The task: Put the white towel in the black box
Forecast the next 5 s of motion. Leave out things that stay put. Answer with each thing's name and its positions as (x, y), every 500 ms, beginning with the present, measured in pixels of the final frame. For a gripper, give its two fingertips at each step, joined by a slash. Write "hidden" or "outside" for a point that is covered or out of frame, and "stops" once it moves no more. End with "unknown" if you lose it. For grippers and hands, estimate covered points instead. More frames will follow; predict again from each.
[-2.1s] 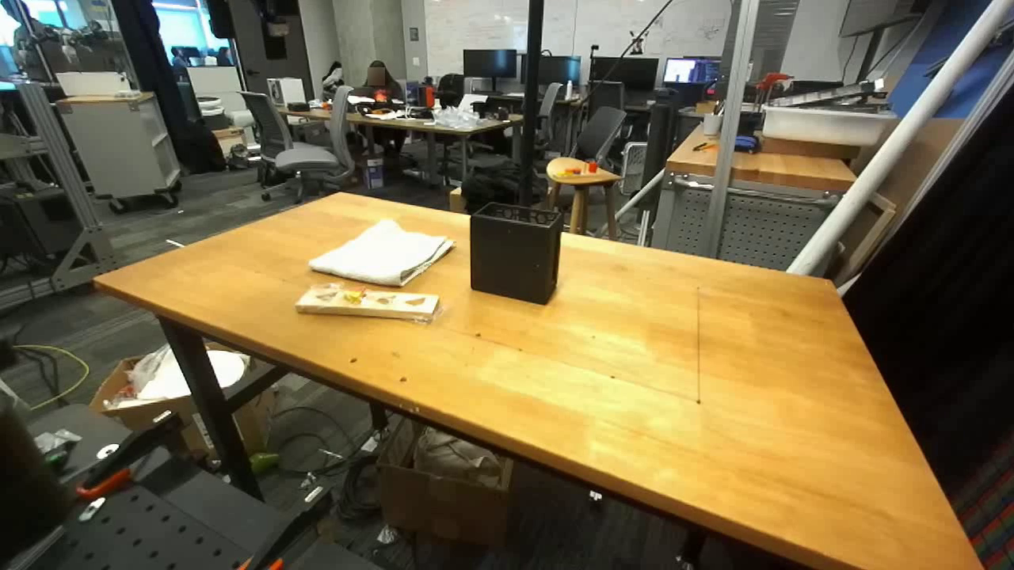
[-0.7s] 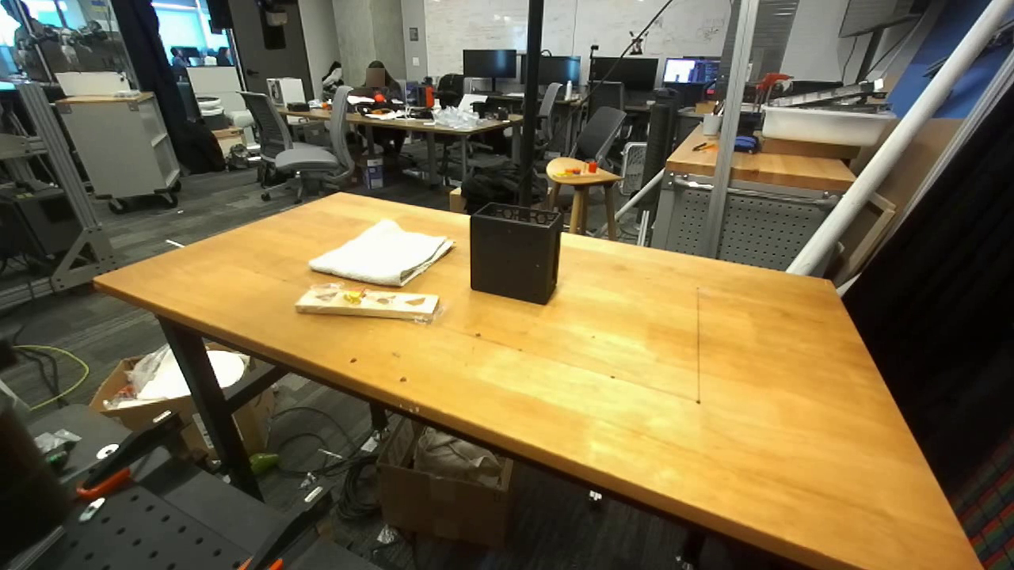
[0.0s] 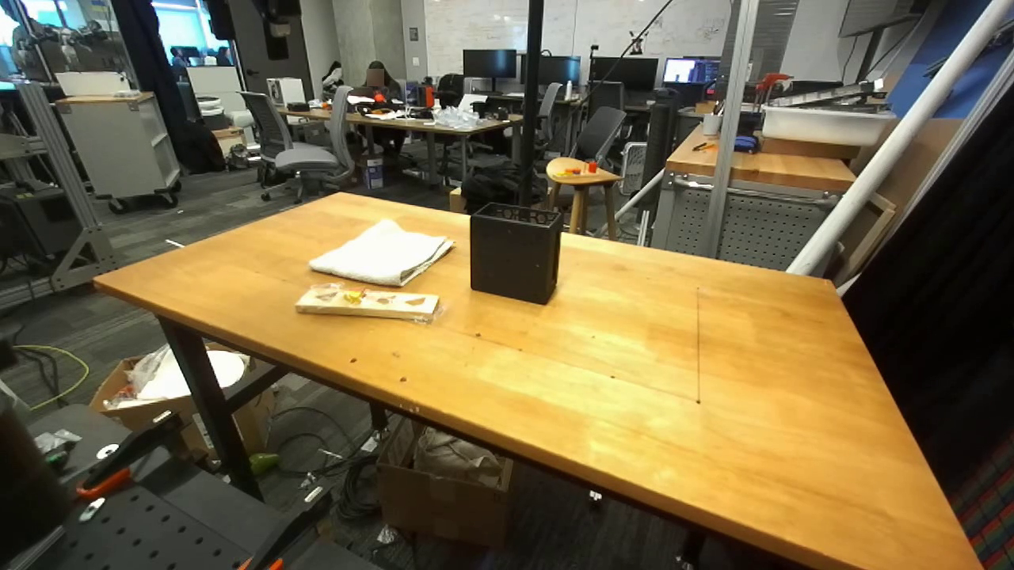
gripper: (280, 60)/(231, 43) (327, 79)/(273, 70) (379, 108)/(328, 102) (401, 139)/(353, 137) (394, 175)/(349, 174) (412, 222)/(368, 220) (417, 248)/(374, 245) (418, 260)/(376, 255) (417, 261)/(384, 257) (408, 255)/(400, 254) (404, 243)/(397, 243)

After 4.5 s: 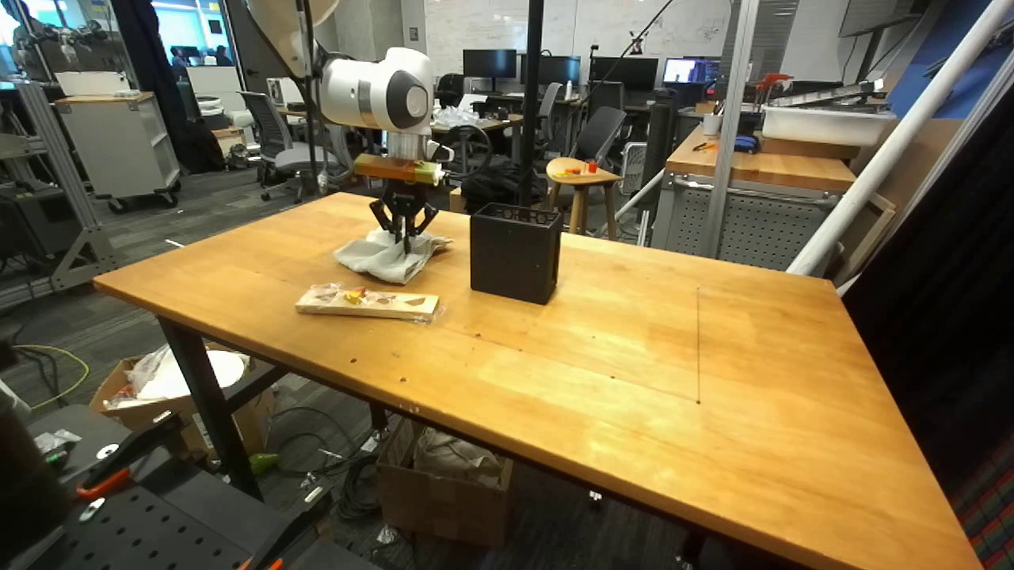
white towel: (390, 255) (384, 233) (378, 212) (383, 180) (402, 148) (450, 125) (488, 111) (515, 119) (530, 150) (523, 180) (515, 198)
gripper: (408, 254)/(400, 254) (403, 241)/(397, 241) (386, 201)/(379, 200) (380, 163)/(373, 162) (407, 127)/(399, 127) (461, 101)/(452, 101) (499, 85)/(489, 85) (523, 94)/(514, 94) (541, 130)/(533, 130) (536, 165)/(528, 165) (521, 192)/(514, 191)

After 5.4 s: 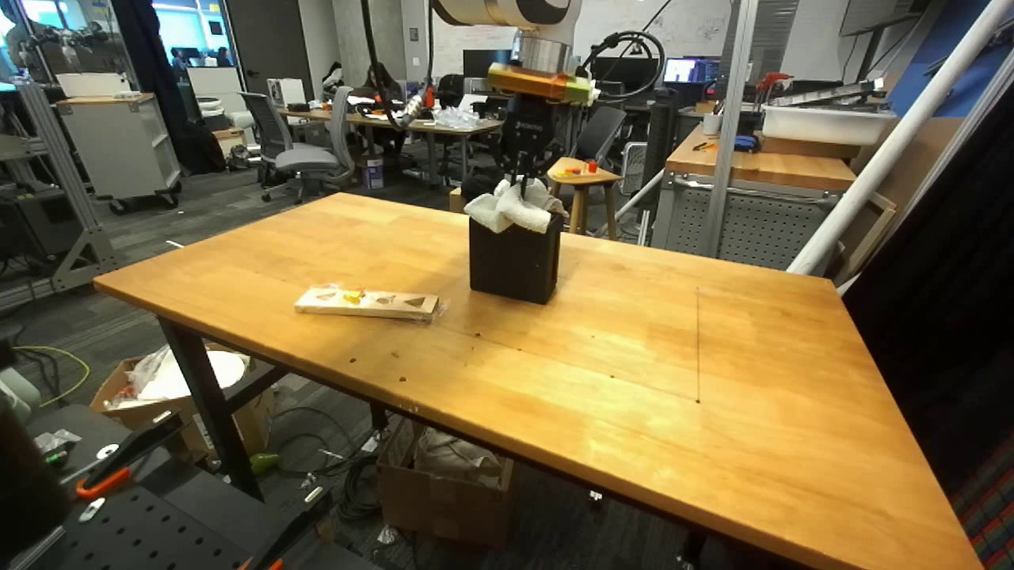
white towel: (513, 206) (512, 207) (509, 213) (510, 215) (509, 215) (505, 214) (494, 214) (487, 214) stops
black box: (515, 253) (515, 253) (515, 253) (515, 253) (514, 253) (510, 255) (499, 256) stops
gripper: (522, 201)/(515, 200) (524, 197)/(516, 195) (510, 207)/(502, 205) (511, 222)/(504, 220) (510, 227)/(503, 224) (501, 233)/(494, 230) (487, 236)/(480, 233) (499, 243)/(466, 227) (513, 214)/(466, 194) (519, 185)/(481, 174) (496, 173)/(490, 172)

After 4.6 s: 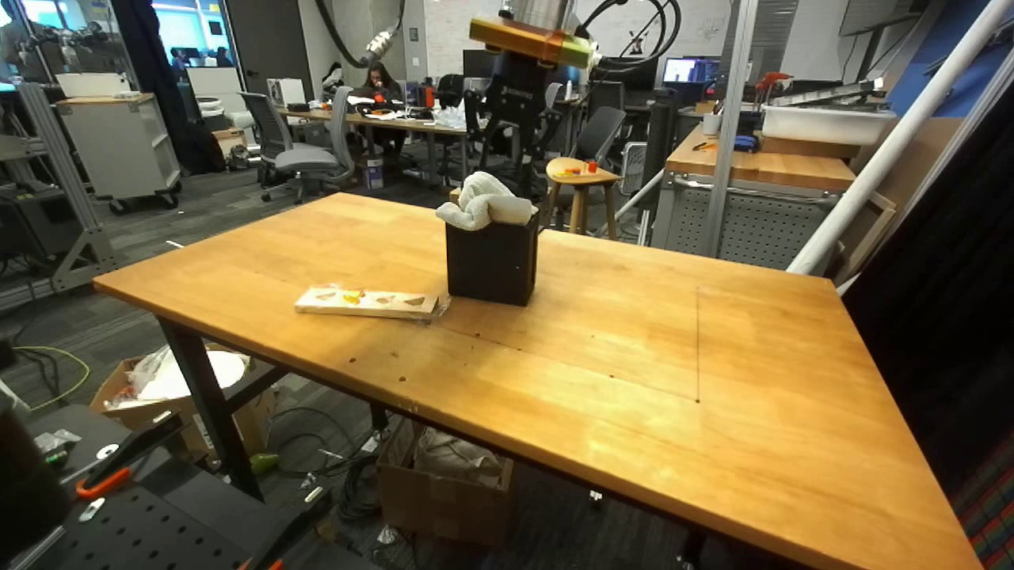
gripper: (517, 181)/(484, 172) (491, 171)/(491, 171) (496, 179)/(495, 179) (510, 204)/(510, 204) (503, 208)/(502, 208) (494, 224)/(494, 224) (490, 244)/(490, 244) (483, 244)/(483, 244) (484, 240)/(484, 240) (482, 211)/(481, 211) (474, 171)/(473, 171)

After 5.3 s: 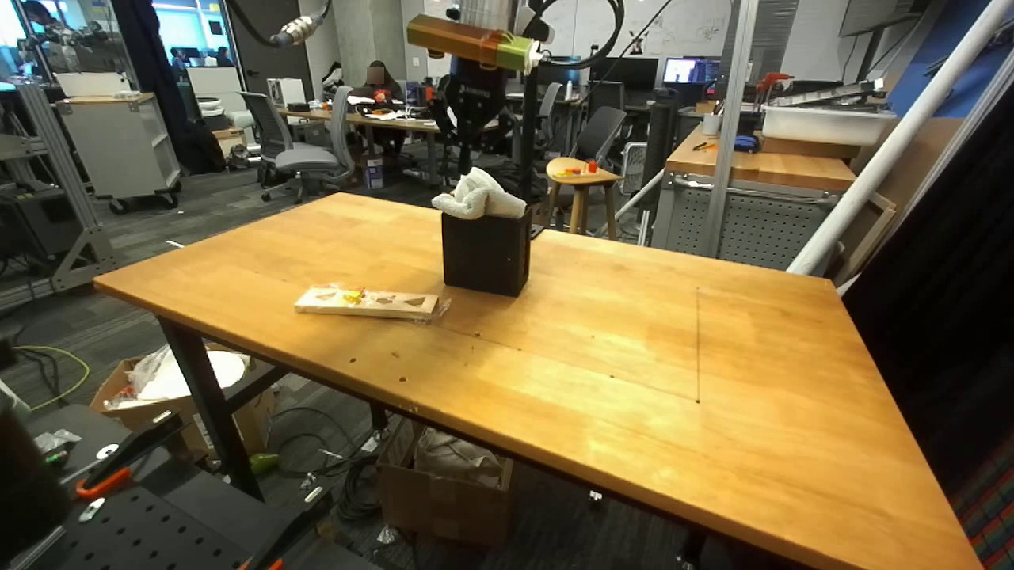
gripper: (466, 176)/(465, 176) (460, 187)/(459, 187) (461, 202)/(460, 202) (479, 204)/(478, 204) (494, 208)/(494, 208) (490, 189)/(489, 189) (489, 194)/(488, 194) (490, 196)/(489, 196) (487, 201)/(487, 201) (485, 209)/(485, 209) (484, 223)/(483, 223)

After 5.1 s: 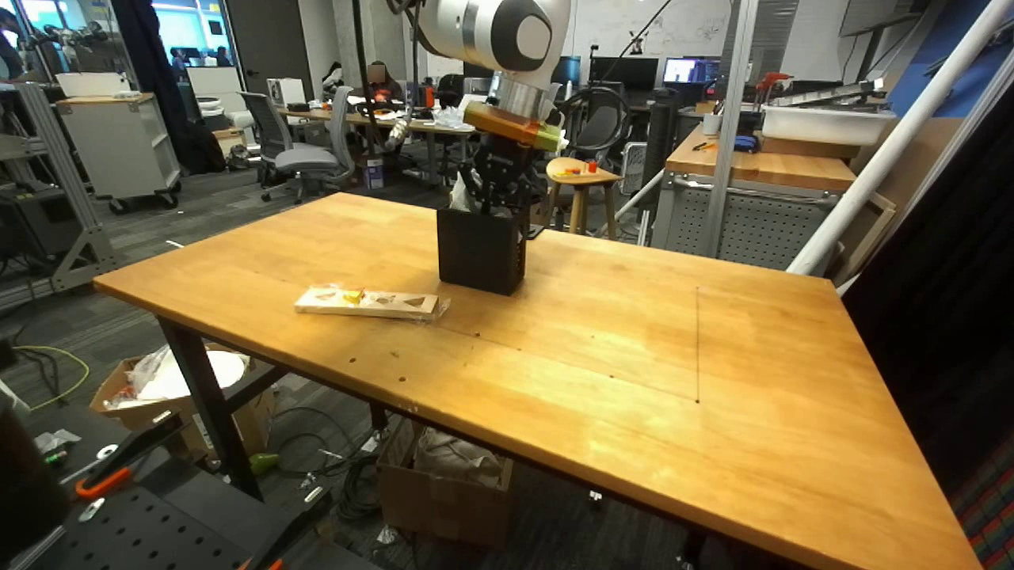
gripper: (483, 227)/(483, 227) (481, 237)/(481, 237) (487, 213)/(487, 212) (488, 163)/(487, 163) (471, 152)/(470, 152) (468, 167)/(467, 167) (462, 181)/(462, 181) (458, 200)/(458, 200) (455, 202)/(455, 202) (460, 207)/(459, 207) (465, 210)/(464, 210)

